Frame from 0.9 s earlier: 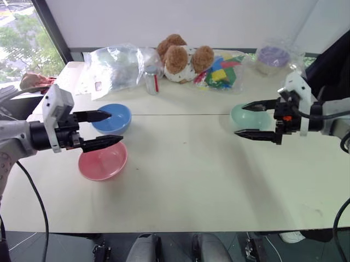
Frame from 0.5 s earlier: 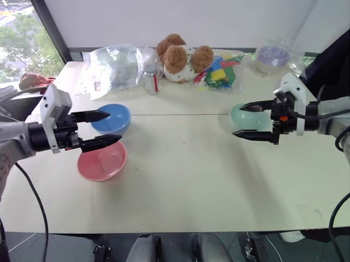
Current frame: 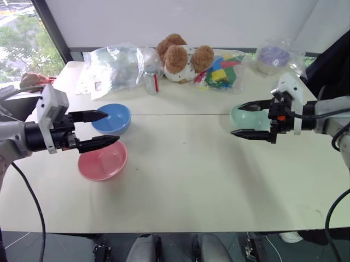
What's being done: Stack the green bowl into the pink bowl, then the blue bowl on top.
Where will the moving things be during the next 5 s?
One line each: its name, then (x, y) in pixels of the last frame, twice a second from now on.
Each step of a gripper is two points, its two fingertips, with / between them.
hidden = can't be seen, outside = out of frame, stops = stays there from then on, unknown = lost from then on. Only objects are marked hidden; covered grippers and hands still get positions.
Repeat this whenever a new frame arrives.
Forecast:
pink bowl: (102, 160) (102, 160) (100, 162) (147, 149) (176, 137) (183, 133) (178, 133) stops
green bowl: (250, 118) (250, 118) (250, 118) (250, 118) (252, 118) (251, 118) (246, 116) (246, 116) (212, 113) (181, 119) (180, 130)
left gripper: (108, 114)/(120, 137) (98, 159)/(100, 189) (98, 177)/(98, 189) (140, 162)/(142, 171) (169, 150)/(167, 159) (172, 128)/(167, 148) (157, 89)/(158, 116) (127, 109)/(133, 134) (114, 112)/(122, 136) (108, 114)/(117, 137) (104, 121)/(115, 144)
right gripper: (237, 108)/(230, 132) (232, 109)/(226, 133) (237, 114)/(231, 138) (247, 108)/(242, 134) (258, 113)/(251, 139) (261, 115)/(252, 140) (253, 109)/(241, 132) (242, 119)/(235, 133) (214, 120)/(208, 133) (187, 125)/(184, 140) (182, 122)/(189, 148)

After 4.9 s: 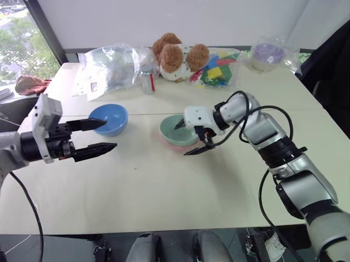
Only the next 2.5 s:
blue bowl: (109, 120) (109, 120) (134, 115) (159, 111) (173, 116) (181, 129)
left gripper: (107, 121)/(118, 145) (90, 118)/(103, 141) (119, 117)/(129, 135) (148, 116)/(156, 130) (169, 112)/(171, 129) (185, 106)/(178, 131)
right gripper: (174, 129)/(183, 154) (212, 94)/(212, 124) (227, 99)/(224, 128) (242, 104)/(235, 132) (252, 108)/(243, 135) (258, 112)/(247, 139)

